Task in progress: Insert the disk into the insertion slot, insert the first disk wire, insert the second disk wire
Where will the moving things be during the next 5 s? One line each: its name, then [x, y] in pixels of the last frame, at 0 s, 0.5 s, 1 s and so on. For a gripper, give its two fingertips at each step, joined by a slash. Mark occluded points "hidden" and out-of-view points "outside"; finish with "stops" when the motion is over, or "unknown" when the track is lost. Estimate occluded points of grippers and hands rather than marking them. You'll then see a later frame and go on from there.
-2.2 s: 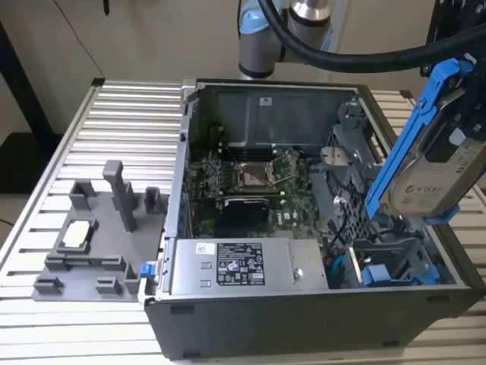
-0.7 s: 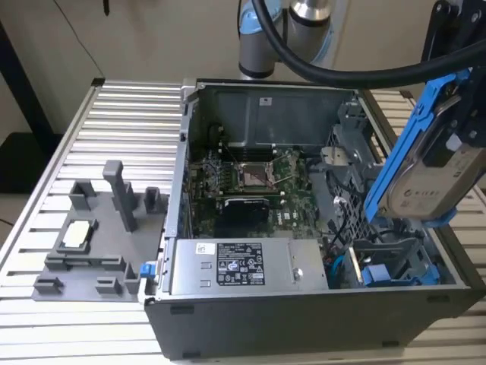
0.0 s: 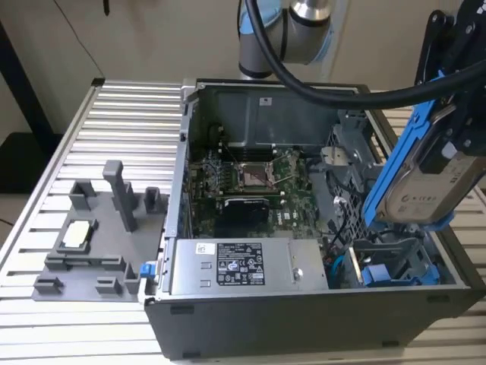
hard disk in blue caddy: [436, 165] [434, 169] [432, 173] [430, 177] [429, 180] [428, 183] [426, 186] [425, 189] [424, 191] [423, 194] [422, 198]
gripper: [406, 160]/[414, 173] [405, 163]/[412, 176] [403, 166]/[411, 180] [402, 169]/[410, 183] [401, 172]/[409, 185] [400, 174]/[407, 188] [399, 177]/[406, 191] [399, 179]/[406, 192] [398, 180]/[405, 194] [397, 183]/[404, 196] [396, 186]/[403, 200]

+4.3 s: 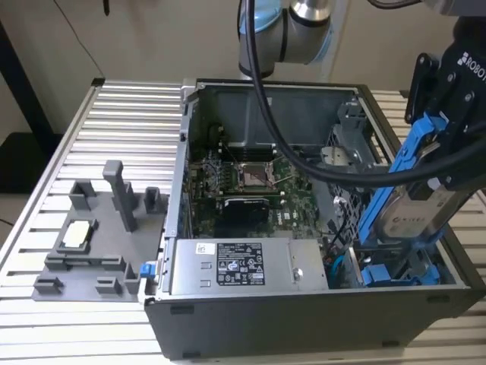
hard disk in blue caddy: [424, 192] [422, 196] [421, 200] [419, 204] [418, 208] [416, 211] [415, 214] [413, 217] [411, 222] [409, 228] [404, 236]
gripper: [397, 182]/[404, 195] [396, 185]/[403, 198] [396, 189]/[402, 202] [395, 192]/[402, 206] [394, 196]/[400, 209] [393, 198]/[399, 212] [392, 201]/[398, 215] [390, 205]/[396, 219] [387, 210]/[393, 224] [384, 215]/[390, 228] [381, 218]/[387, 231]

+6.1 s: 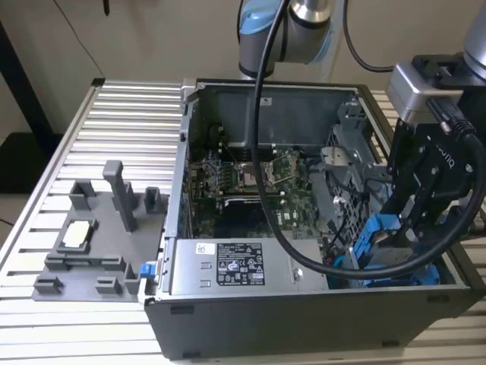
hard disk in blue caddy: [396, 254] [396, 254] [389, 264] [384, 272] stops
gripper: [380, 216]/[388, 234] [381, 215]/[389, 233] [381, 210]/[391, 235] [381, 206]/[393, 236] [384, 199]/[397, 229] [387, 196]/[400, 226] [391, 191]/[404, 222] [399, 188]/[412, 218] [403, 187]/[417, 217] [402, 186]/[419, 216] [402, 184]/[420, 214]

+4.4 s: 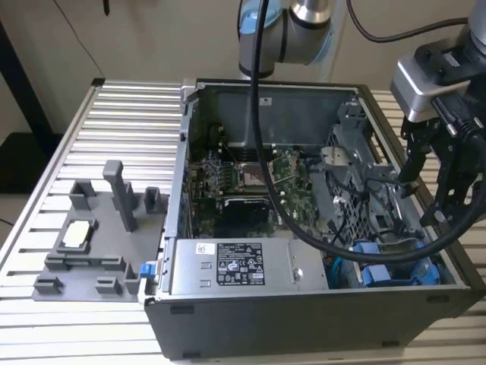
gripper: [403, 186]/[419, 216] [402, 185]/[420, 214] [401, 183]/[420, 212] [401, 184]/[417, 209] [403, 189]/[413, 205] [403, 189]/[413, 205] [403, 192]/[410, 203] [402, 192]/[409, 203] [404, 195]/[407, 200] [405, 196]/[409, 202] [411, 201]/[415, 206]

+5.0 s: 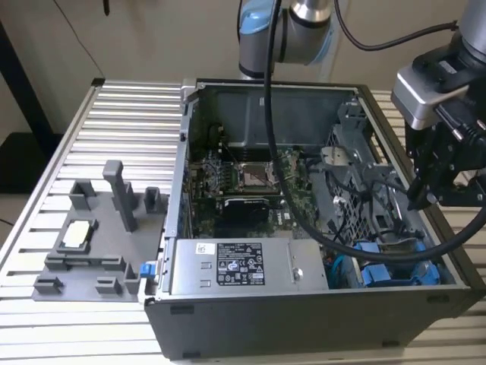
black disk wire: [381, 196] [385, 198] [385, 199] [384, 200] [383, 201] [382, 203] [382, 204] stops
gripper: [411, 201]/[415, 206] [418, 205]/[421, 210] [417, 208]/[421, 213] [413, 210]/[417, 215] [410, 212]/[413, 217] [407, 215]/[410, 220] [405, 218]/[408, 223] [404, 221]/[407, 226] [404, 224]/[407, 230] [405, 227]/[408, 232] [403, 228]/[406, 234]

